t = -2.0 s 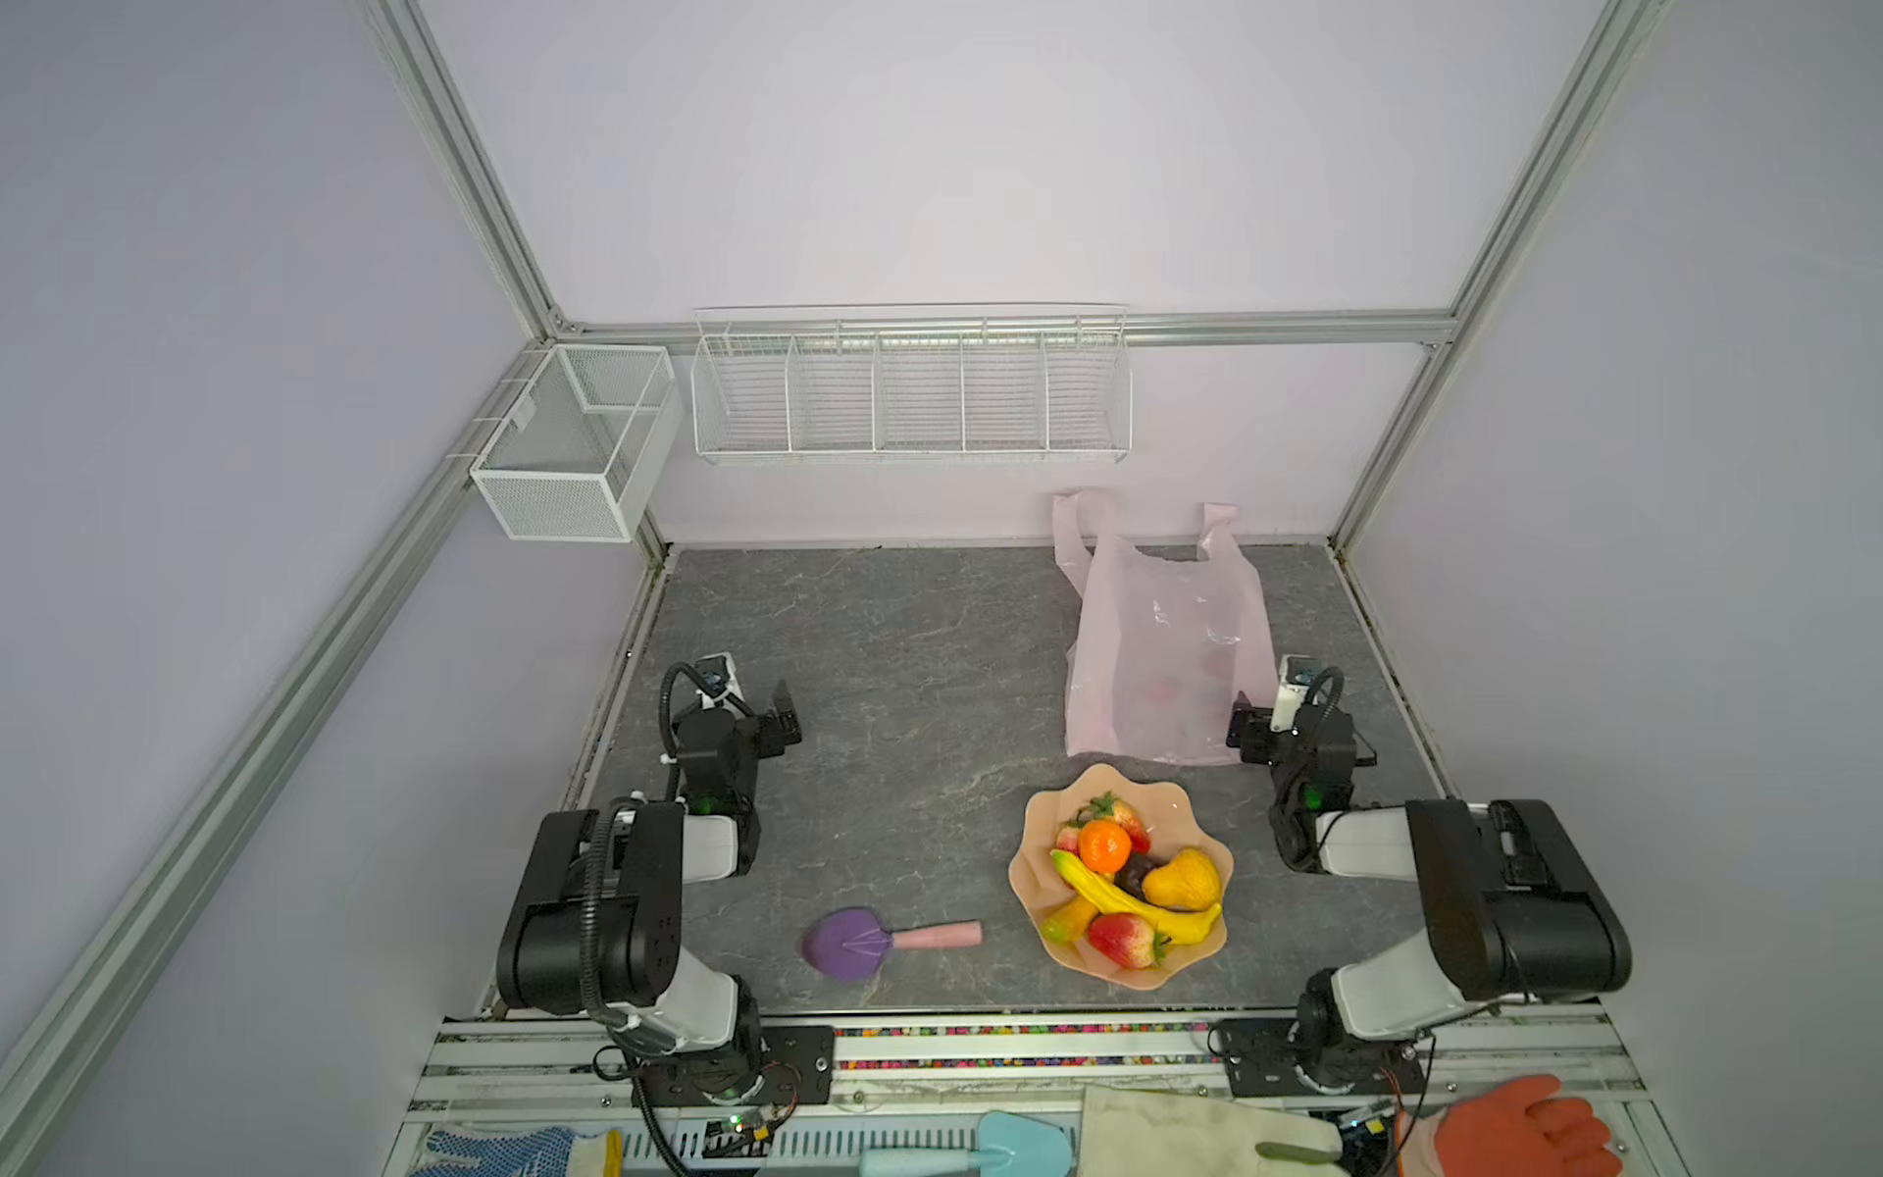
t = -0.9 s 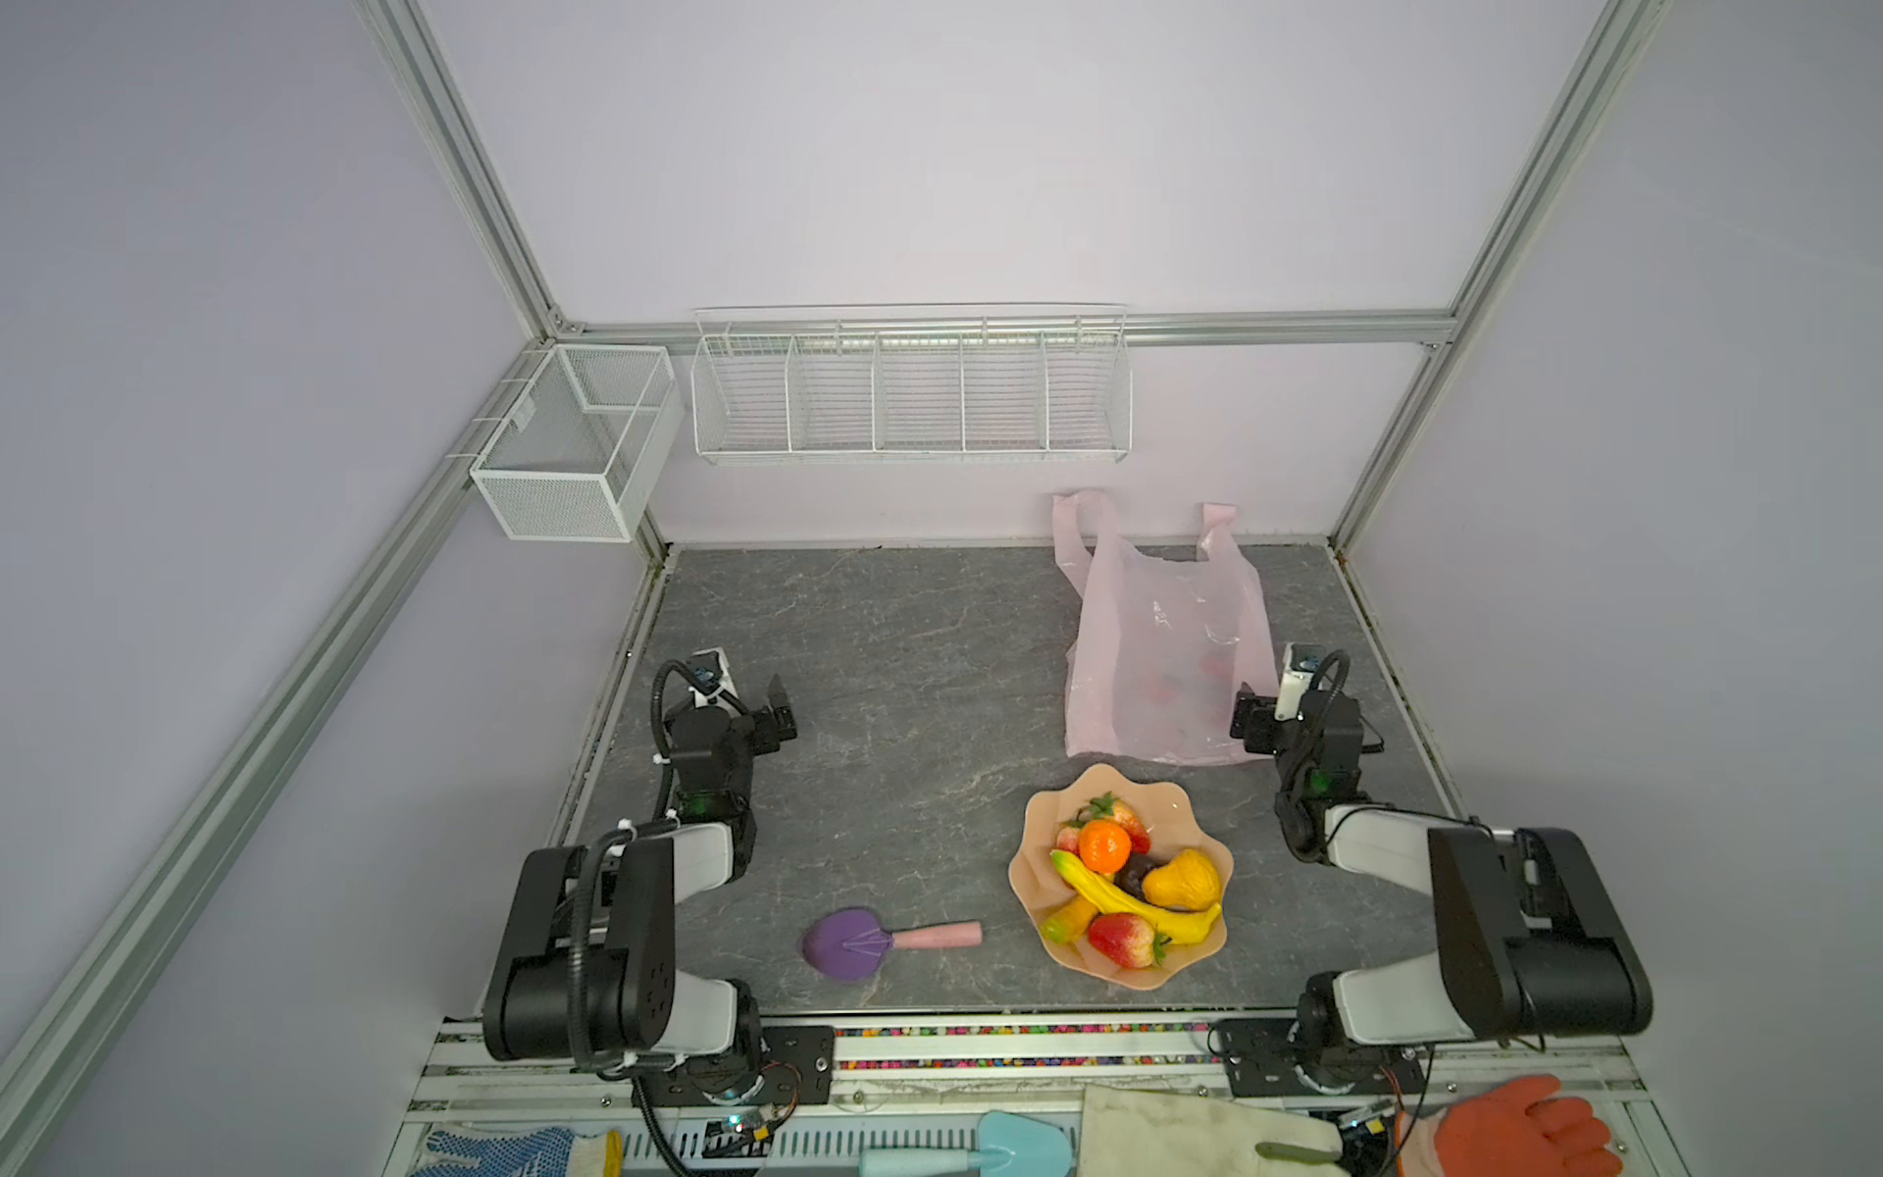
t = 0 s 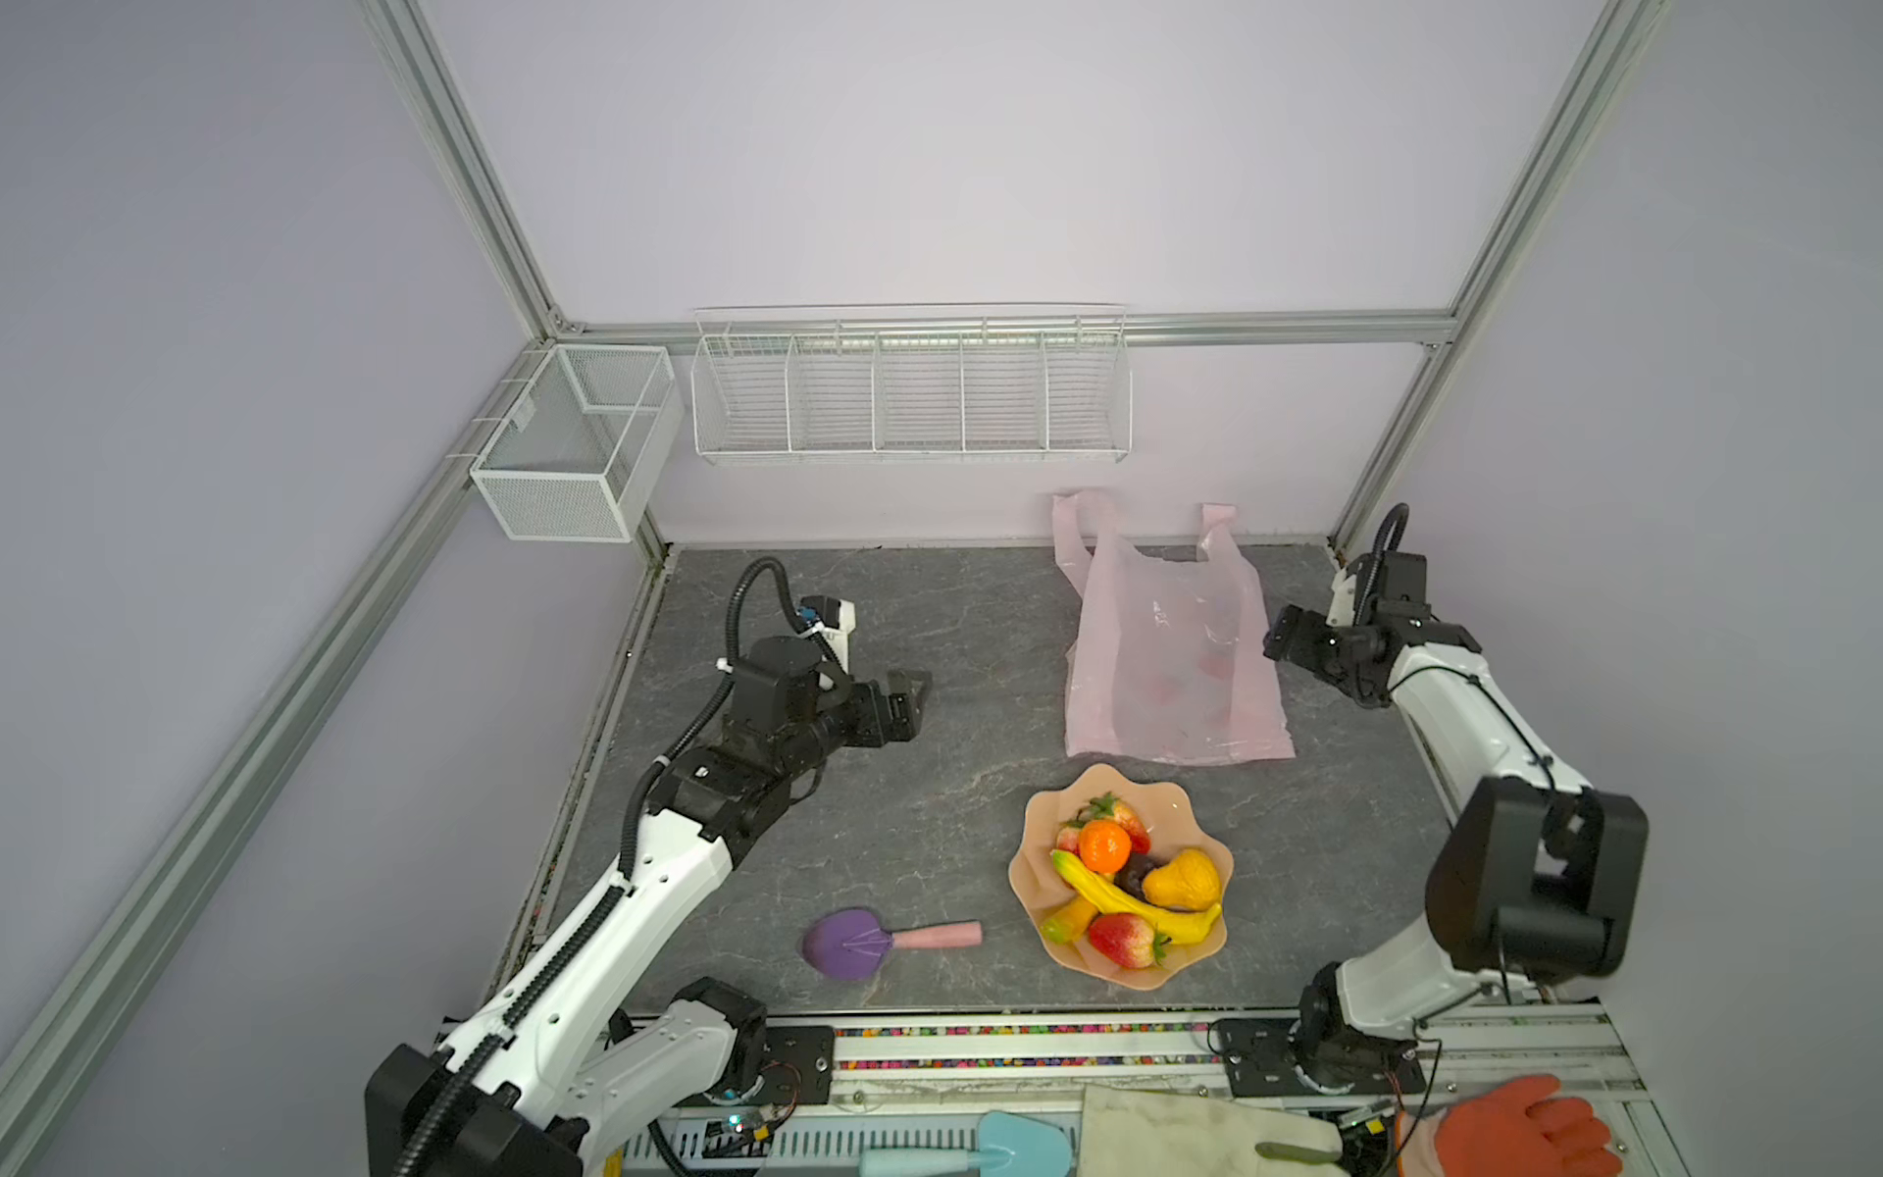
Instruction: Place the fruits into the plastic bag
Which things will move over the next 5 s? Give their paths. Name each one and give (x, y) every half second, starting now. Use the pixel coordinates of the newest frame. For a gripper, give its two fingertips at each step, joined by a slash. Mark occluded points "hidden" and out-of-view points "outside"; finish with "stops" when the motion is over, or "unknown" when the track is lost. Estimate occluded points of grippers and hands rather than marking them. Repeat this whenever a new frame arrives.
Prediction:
pink plastic bag: (1168, 641) (1168, 641) (1136, 633) (992, 574) (890, 634) (909, 667) (909, 671) (907, 671) (906, 669) (906, 672) (904, 688)
robot's left gripper: (854, 680)/(924, 678) (893, 699)/(963, 697) (810, 685)/(875, 656) (705, 631)/(777, 587) (677, 654)/(756, 611) (695, 677)/(779, 640) (902, 692)/(977, 714) (959, 710)/(979, 723) (895, 768)/(896, 769) (868, 700)/(930, 729) (849, 655)/(926, 647)
robot's right gripper: (1265, 638)/(1325, 666) (1238, 663)/(1279, 683) (1202, 628)/(1203, 629) (1041, 542)/(1041, 544) (926, 673)/(930, 685) (836, 728)/(880, 783) (1070, 628)/(1124, 660) (1146, 646)/(1197, 678) (1128, 644)/(1173, 680) (1036, 655)/(1085, 681) (1035, 673)/(1048, 685)

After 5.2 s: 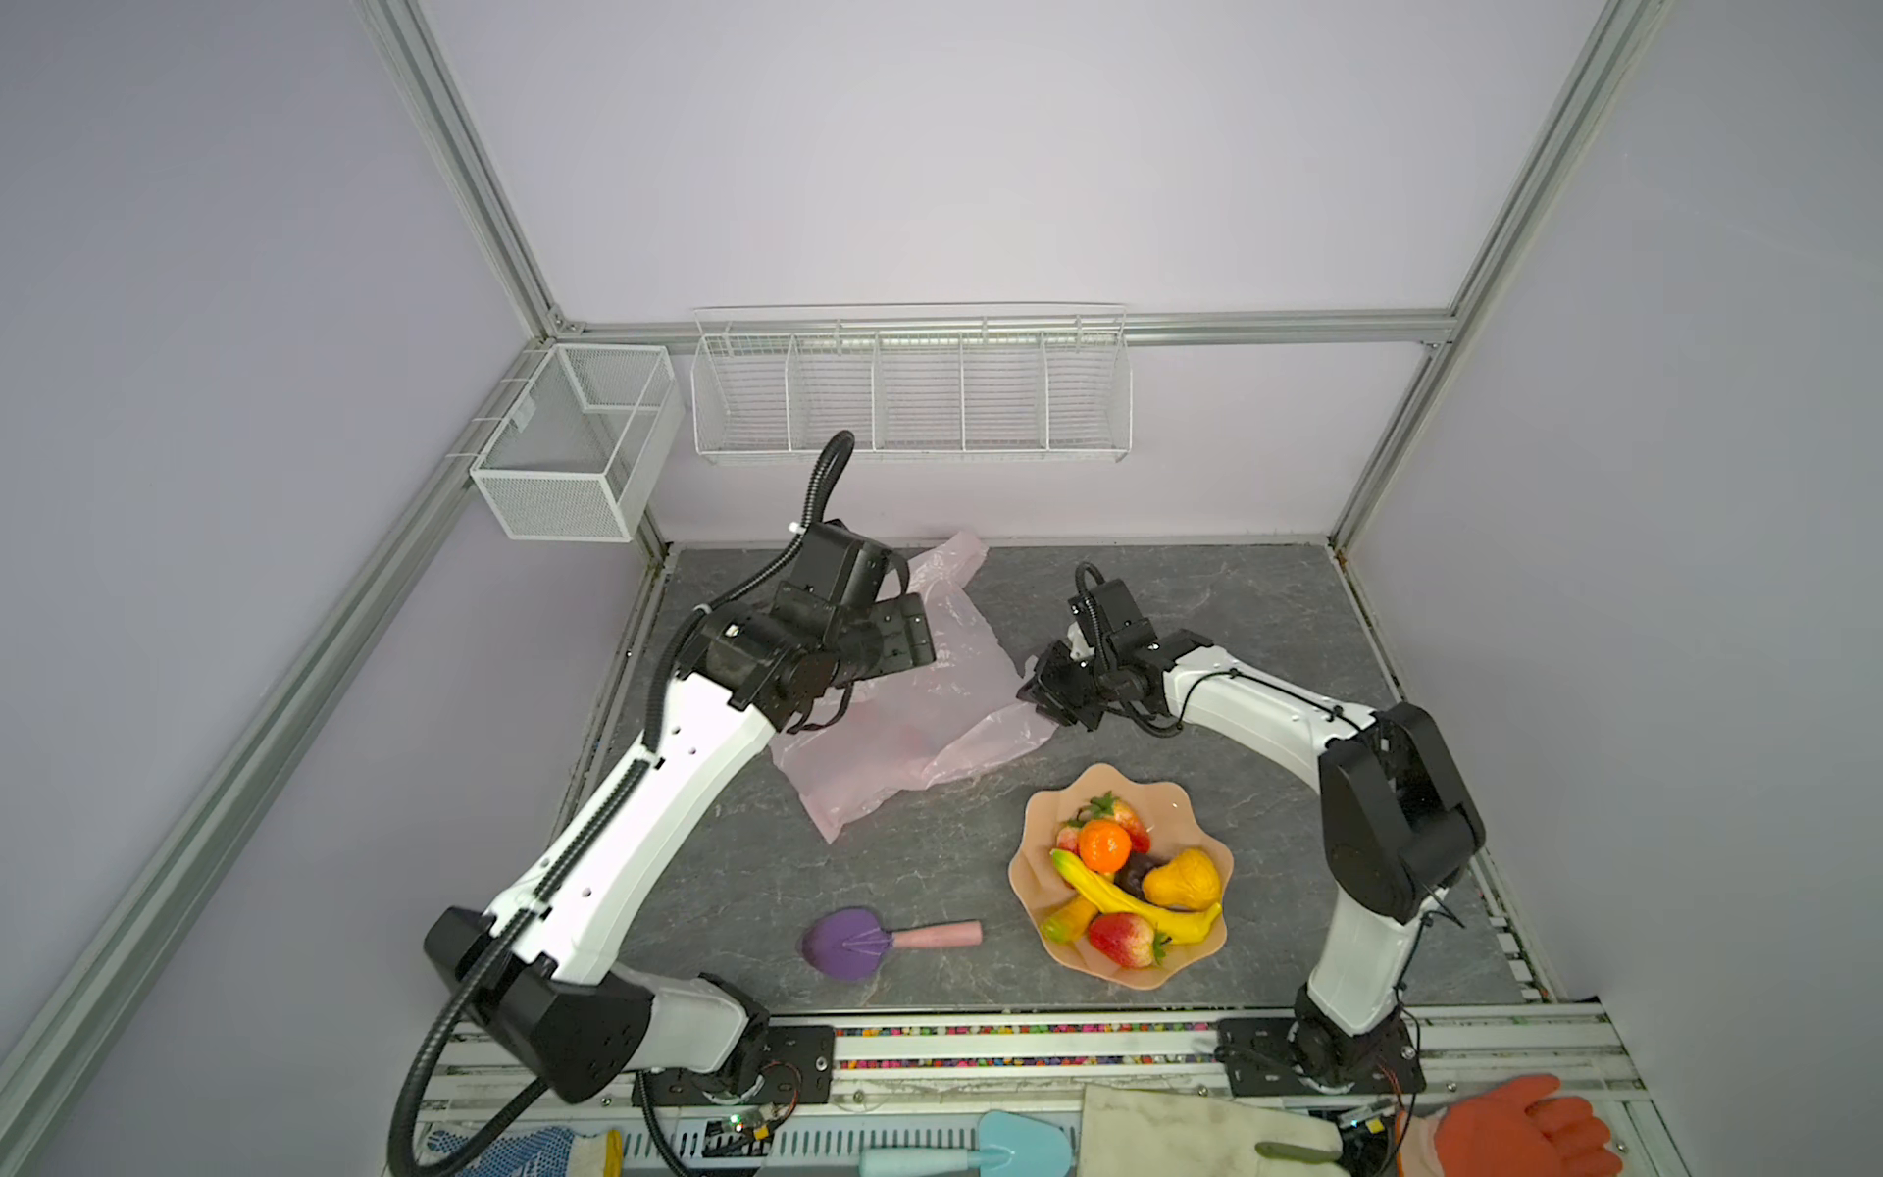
pink plastic bag: (903, 694) (871, 709) (874, 715) (878, 717) (880, 718) (880, 718) (880, 718) (879, 720) (877, 727) (877, 727) (884, 744)
robot's left gripper: (852, 649)/(925, 630) (914, 675)/(977, 663) (935, 716)/(996, 715) (959, 717)/(1021, 727) (957, 727)/(1002, 744) (914, 741)/(916, 741) (947, 675)/(996, 687) (973, 707)/(1019, 729) (942, 743)/(972, 768) (927, 740)/(928, 740) (867, 742)/(868, 742)
robot's right gripper: (1016, 695)/(1028, 705) (940, 743)/(947, 749) (941, 751)/(986, 788) (1099, 716)/(1151, 748) (1148, 747)/(1206, 774) (1131, 736)/(1188, 763) (1117, 737)/(1173, 761) (1121, 742)/(1177, 764) (1127, 739)/(1183, 761) (1131, 740)/(1186, 761) (1111, 754)/(1168, 776)

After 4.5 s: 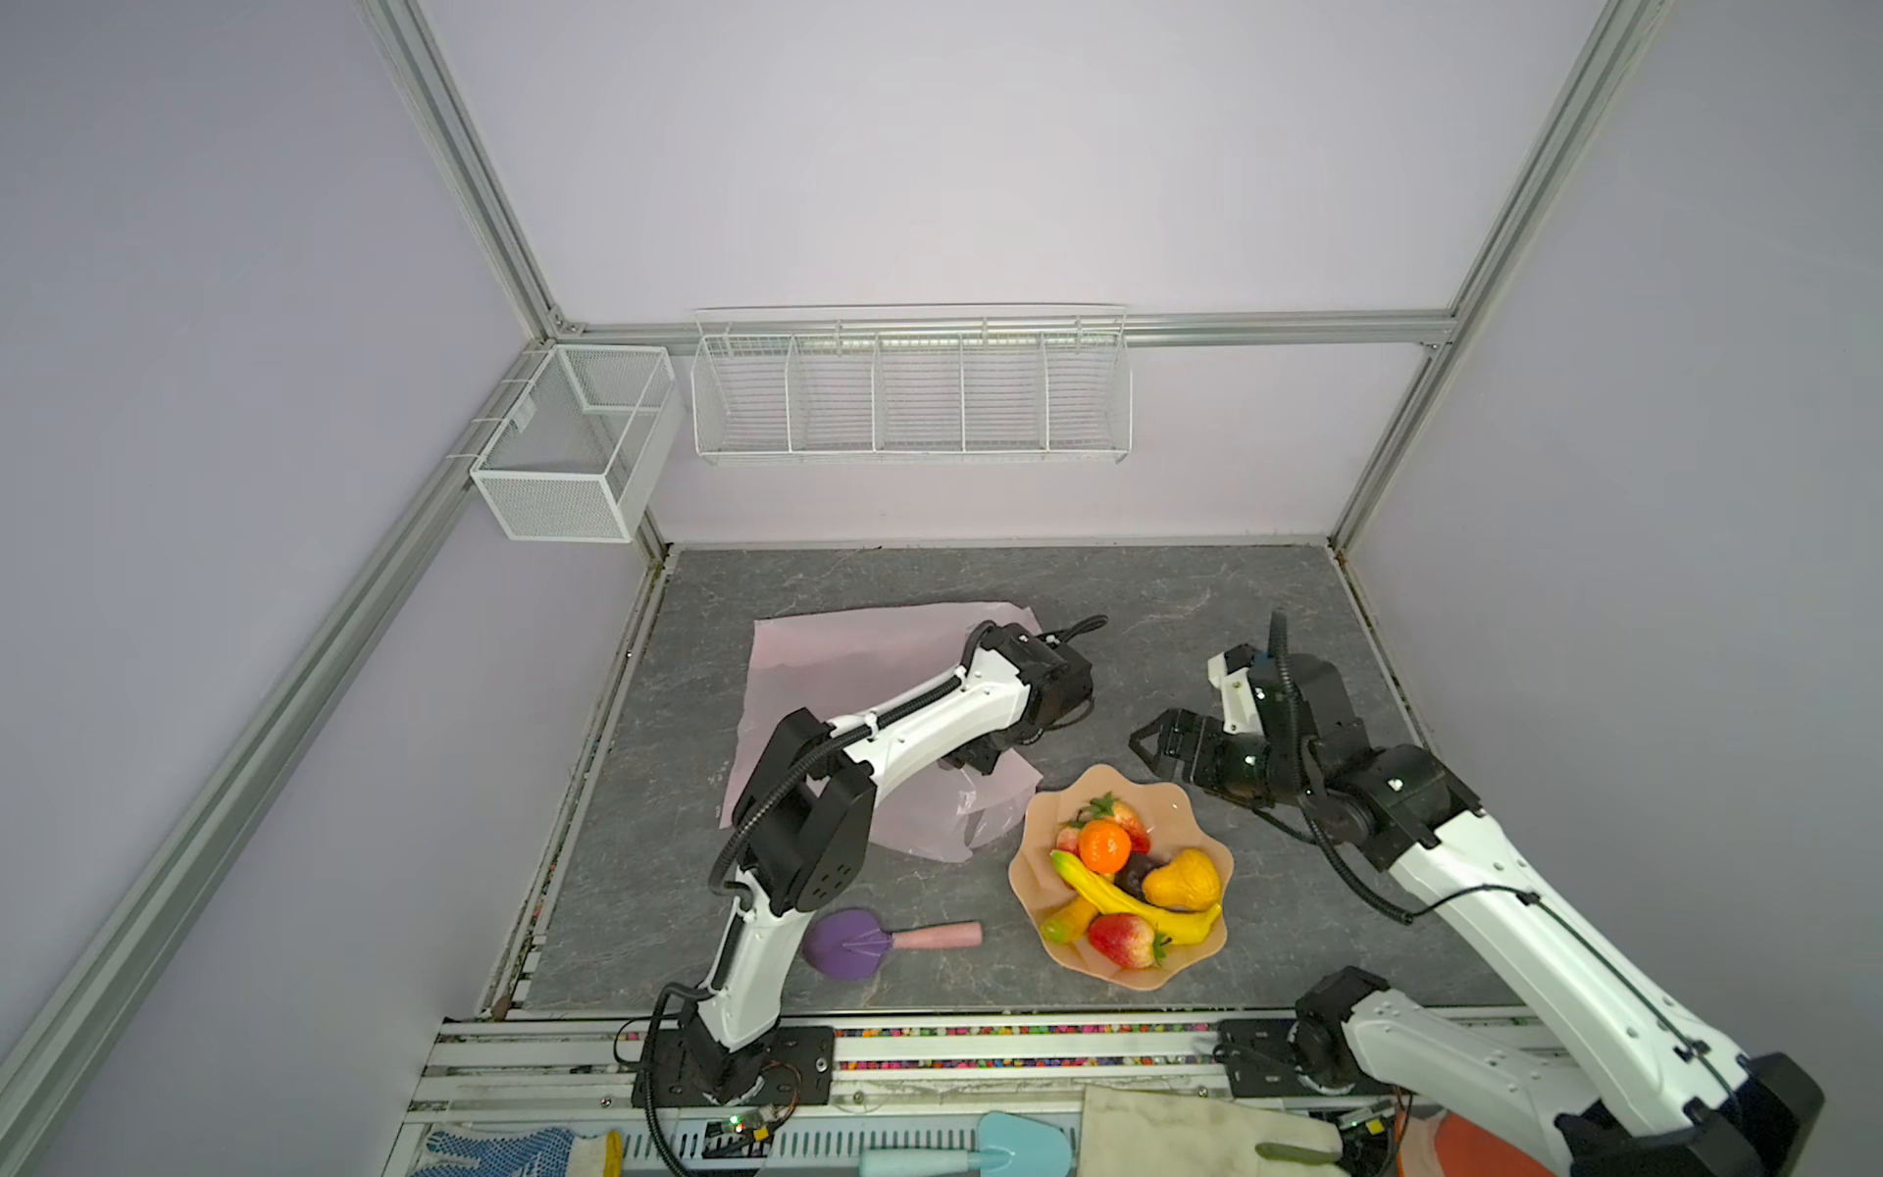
pink plastic bag: (877, 727) (885, 745) stops
orange: (1103, 847) (1103, 847) (1103, 847) (1103, 847) (1104, 847) (1109, 836) (1091, 817) (1028, 796) (983, 774) hidden hidden
robot's left gripper: (926, 740)/(926, 740) (861, 742)/(862, 742) (863, 754)/(864, 754) (883, 767)/(884, 768) (884, 773)/(885, 774) (883, 771)/(884, 771) (882, 770)/(883, 771) (882, 771)/(883, 771) (884, 768)/(885, 768) (893, 764)/(894, 764) (896, 756)/(898, 756)
robot's right gripper: (1131, 740)/(1186, 762) (1107, 758)/(1164, 779) (1066, 818)/(1138, 822) (1069, 836)/(1140, 842) (1075, 839)/(1131, 845) (1084, 835)/(1128, 840) (1086, 792)/(1130, 800) (1001, 774)/(1031, 795) (946, 761)/(970, 786) (907, 779)/(931, 803) (833, 772)/(856, 798)

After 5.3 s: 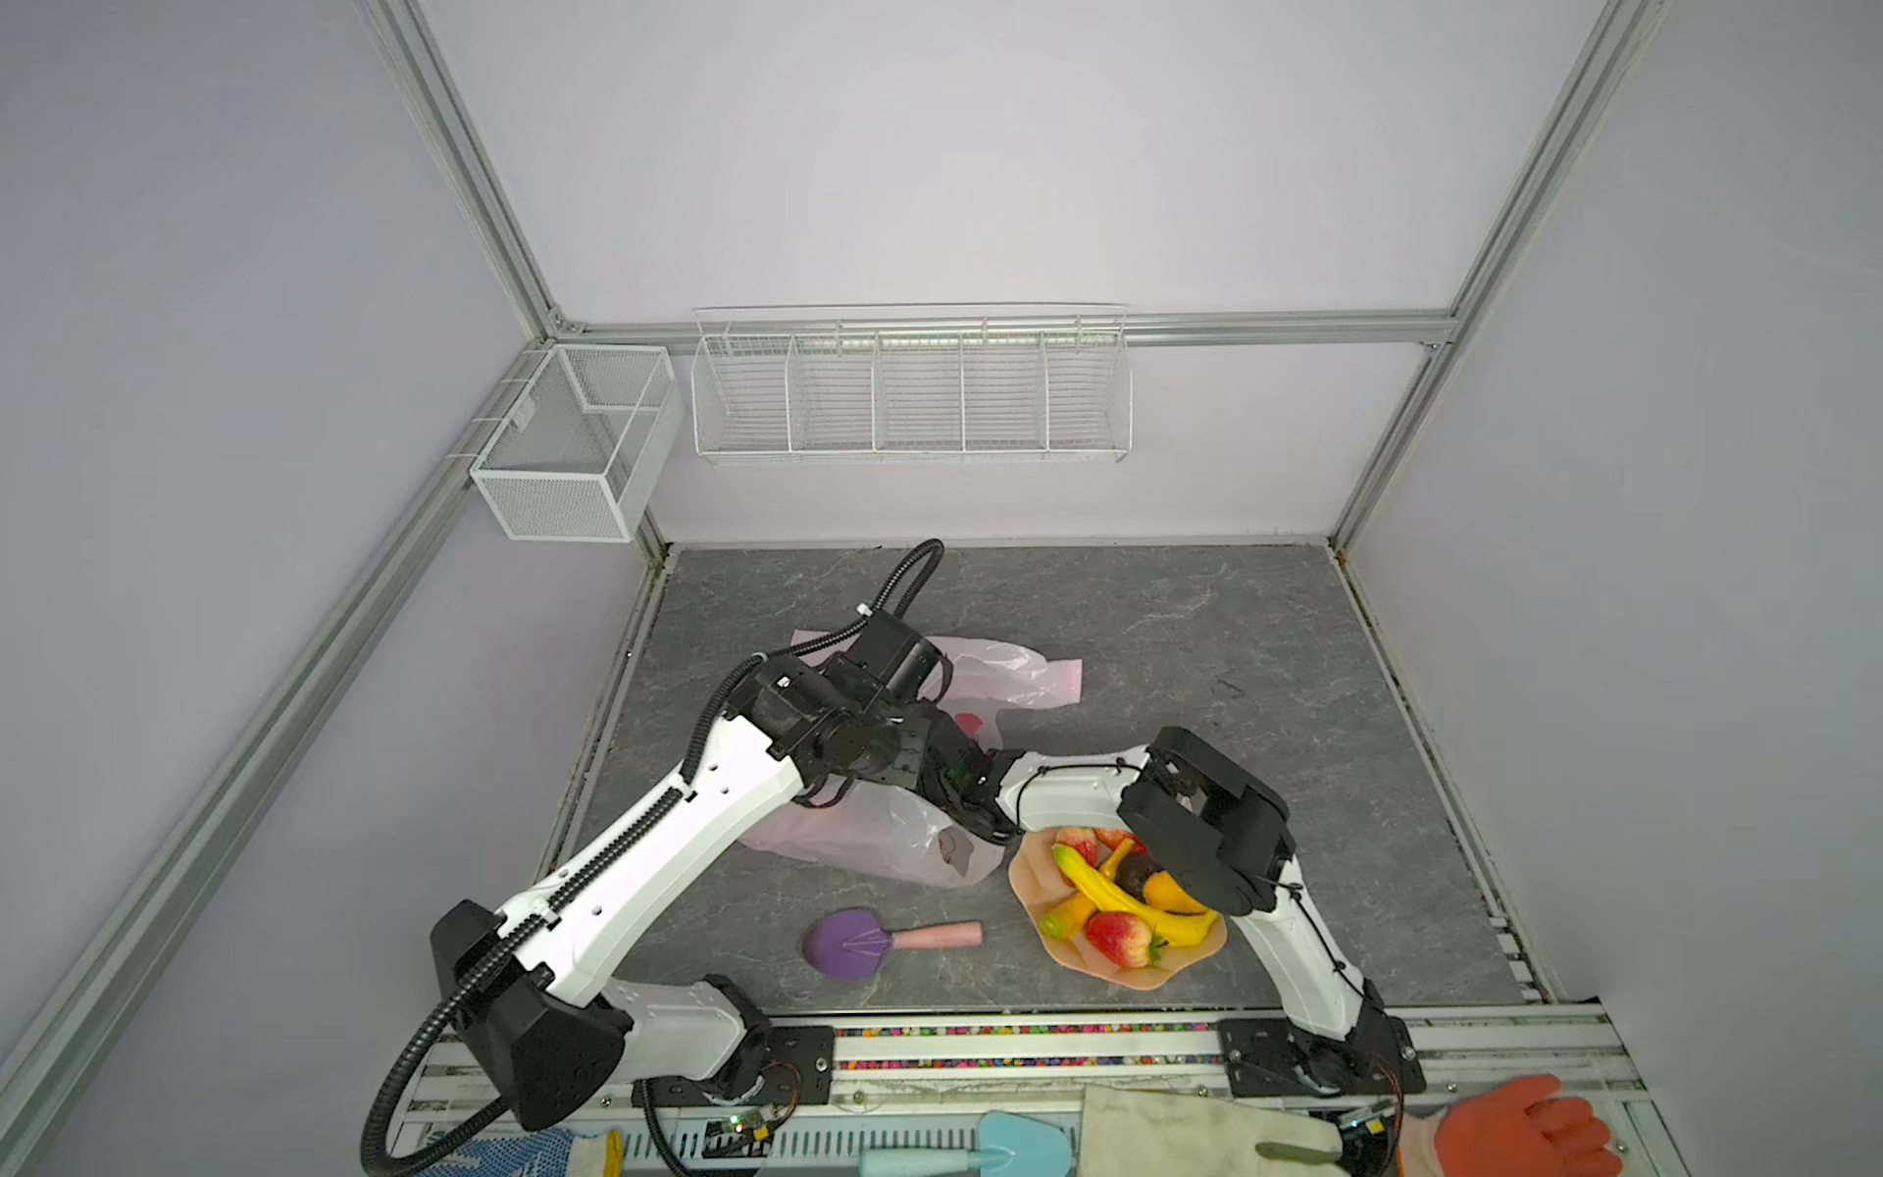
yellow mango: (1183, 883) (1183, 883) (1183, 883) (1183, 883) (1183, 883) (1183, 883) (1183, 883) (1182, 887) (1178, 893) (1162, 870) (1134, 835)
robot's right gripper: (816, 790)/(838, 818) (817, 786)/(852, 831) (880, 757)/(924, 800) (983, 761)/(1038, 795) (1096, 791)/(1164, 821) (1174, 852)/(1256, 882) (1163, 860)/(1244, 888) (1153, 865)/(1222, 885) (1161, 872)/(1213, 886) (1159, 845)/(1198, 856) (1131, 802)/(1164, 818)

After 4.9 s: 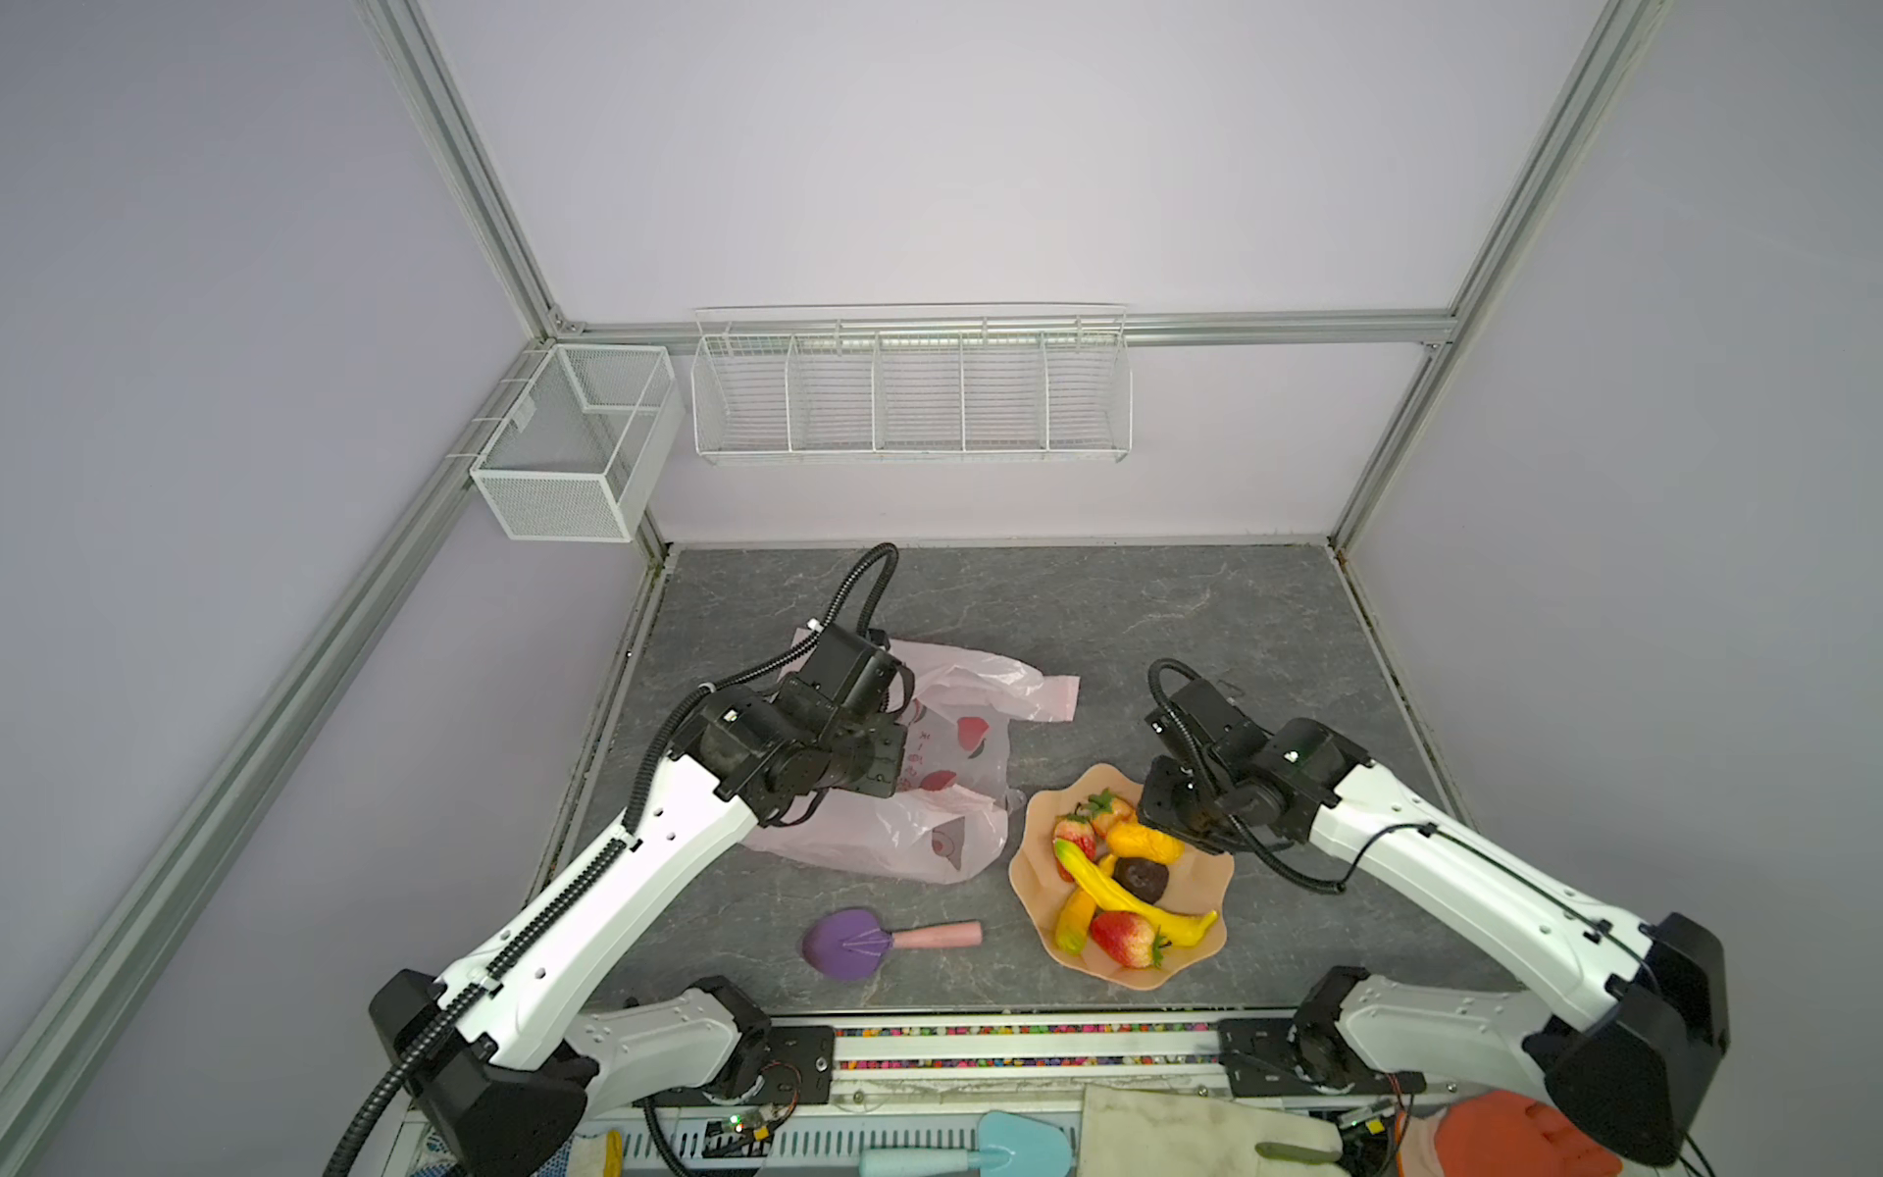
yellow mango: (1144, 842) (1064, 796) (1001, 786) (947, 800) hidden hidden hidden hidden (830, 809) stops
robot's left gripper: (878, 754)/(879, 754) (880, 754)/(881, 754) (886, 755)/(887, 755) (895, 754)/(896, 754) (897, 753)/(899, 753) (897, 752)/(898, 752) (890, 754)/(891, 754) (927, 756)/(928, 756) (888, 749)/(889, 749) (904, 755)/(905, 755) (907, 757)/(908, 757)
robot's right gripper: (1140, 810)/(1174, 824) (1064, 768)/(1089, 787) (1000, 761)/(1020, 781) (938, 788)/(957, 807) (885, 773)/(903, 793) (829, 789)/(856, 820) (842, 774)/(892, 823) (896, 778)/(955, 820) (932, 776)/(994, 804) (991, 757)/(1058, 778) (1069, 804)/(1136, 818)

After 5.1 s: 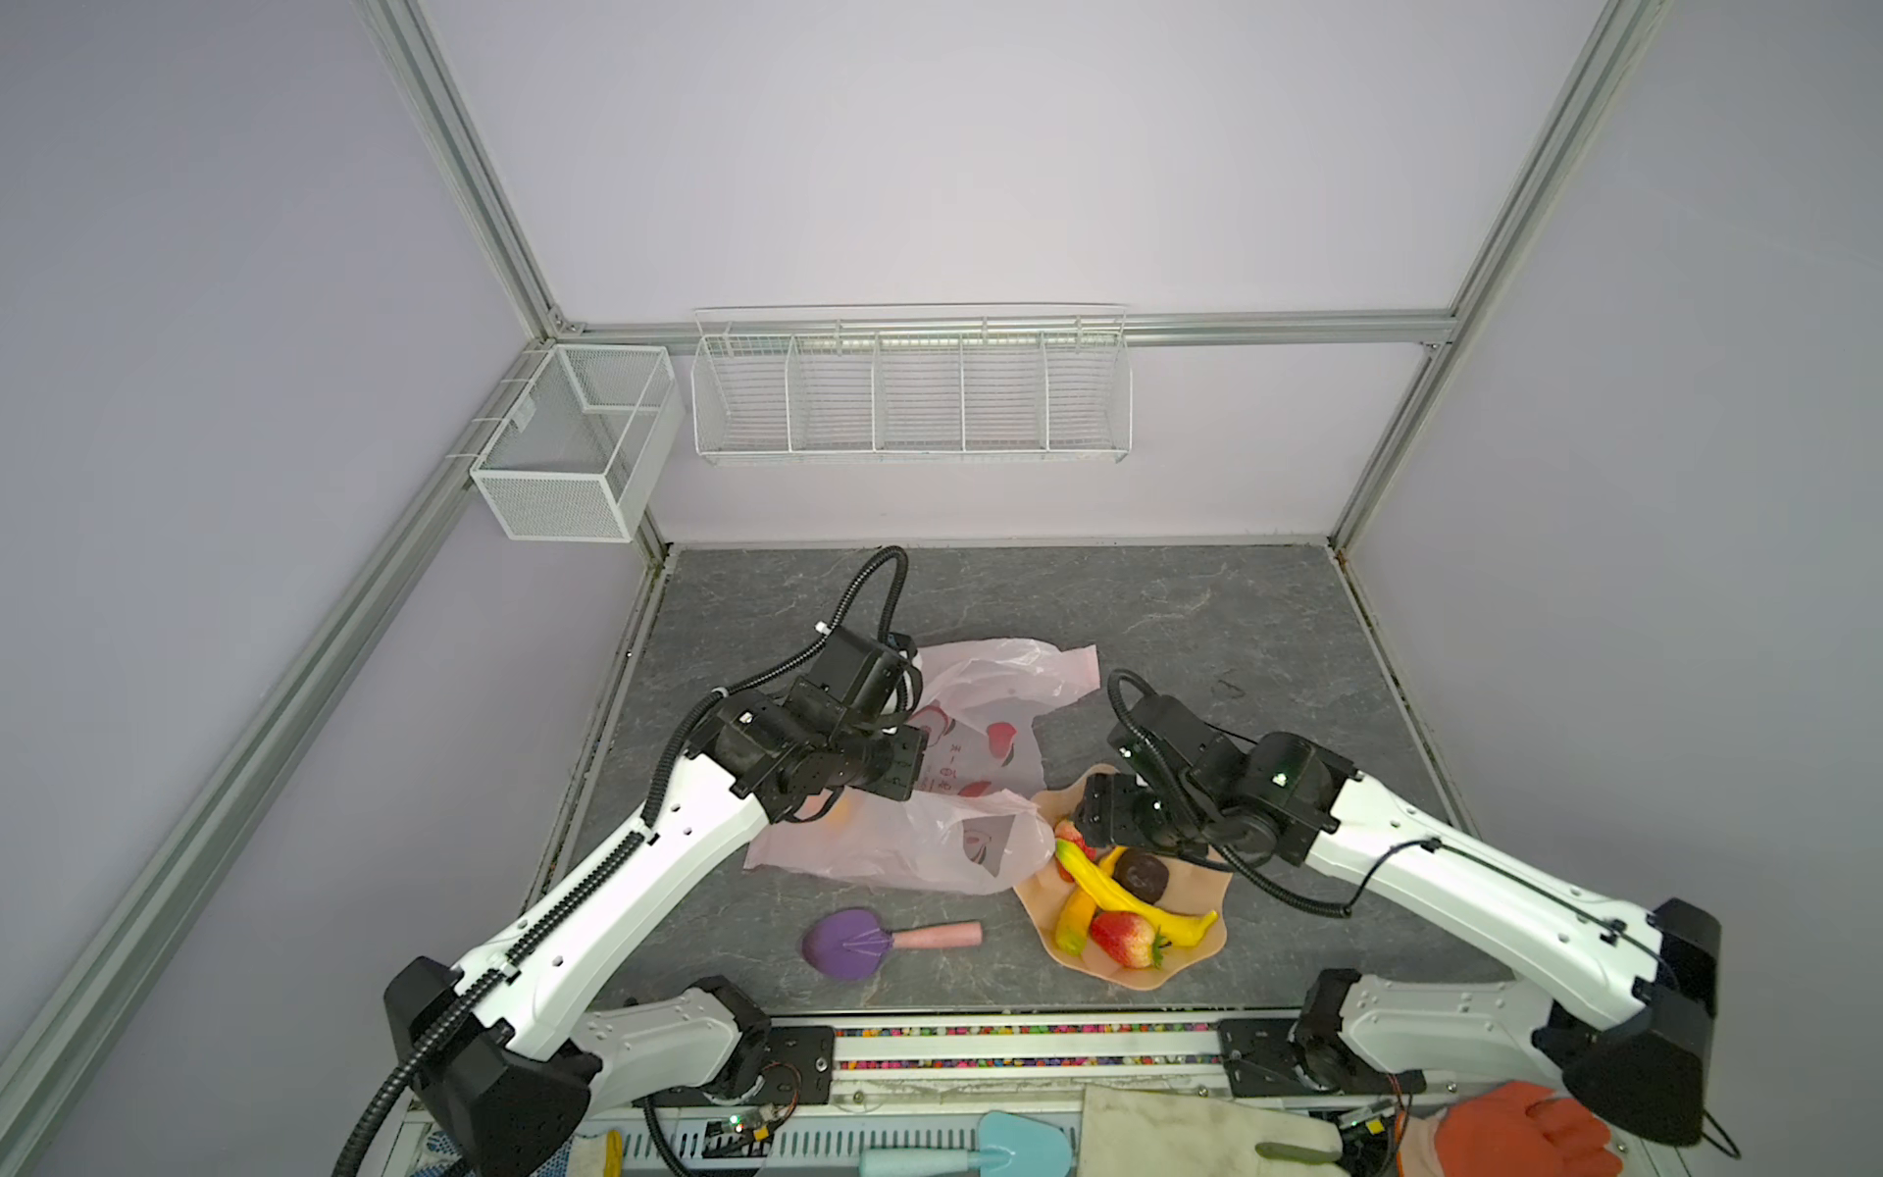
long yellow banana: (1127, 900) (1127, 900) (1130, 900) (1138, 899) (1145, 898) (1154, 895) (1134, 878) (1096, 867) (1066, 853) (1020, 818) (977, 800)
robot's right gripper: (1076, 820)/(1139, 830) (1076, 875)/(1122, 866) (1067, 891)/(1107, 877) (1069, 891)/(1105, 875) (1078, 876)/(1098, 866) (1098, 856)/(1116, 846) (1094, 816)/(1113, 811) (1042, 823)/(1059, 818) (1011, 809)/(1028, 805) (973, 760)/(989, 759) (952, 745)/(967, 751)

